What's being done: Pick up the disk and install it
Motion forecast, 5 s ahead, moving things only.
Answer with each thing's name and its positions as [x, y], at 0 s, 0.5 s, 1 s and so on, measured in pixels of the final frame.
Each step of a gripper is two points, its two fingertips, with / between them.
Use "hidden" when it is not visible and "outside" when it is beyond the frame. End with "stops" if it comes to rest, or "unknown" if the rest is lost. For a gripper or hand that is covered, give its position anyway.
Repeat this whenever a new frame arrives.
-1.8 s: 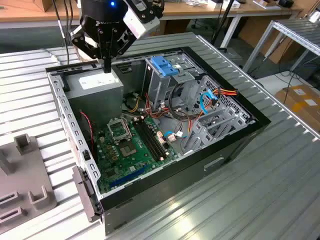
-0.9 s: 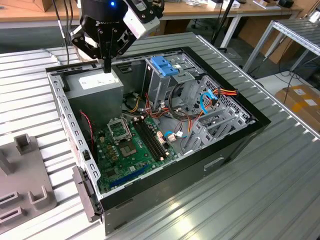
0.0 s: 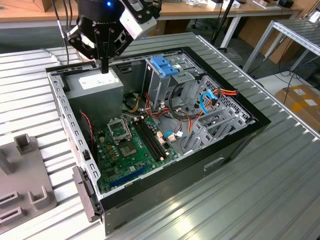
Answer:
gripper: [104, 73]/[104, 73] [102, 74]/[101, 74] [98, 75]/[98, 75] [94, 76]/[93, 76] [84, 78]/[84, 78] [78, 79]/[77, 79] [67, 82]/[66, 82] [58, 84]/[58, 84] [52, 85]/[52, 85] [43, 87]/[43, 87] [41, 88]/[41, 88]

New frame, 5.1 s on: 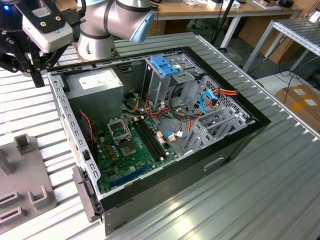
gripper: [41, 88]/[41, 88] [41, 88]/[41, 88] [39, 88]/[39, 88] [31, 90]/[31, 90] [25, 91]/[25, 91] [20, 92]/[20, 92] [19, 93]/[18, 93] [12, 94]/[12, 94] [8, 95]/[8, 95] [5, 96]/[5, 96] [5, 95]/[5, 95]

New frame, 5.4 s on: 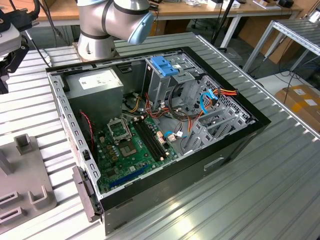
gripper: [5, 95]/[5, 95] [5, 94]/[5, 95] [5, 94]/[5, 94] [2, 94]/[2, 94] [2, 94]/[2, 94] outside outside outside outside outside outside

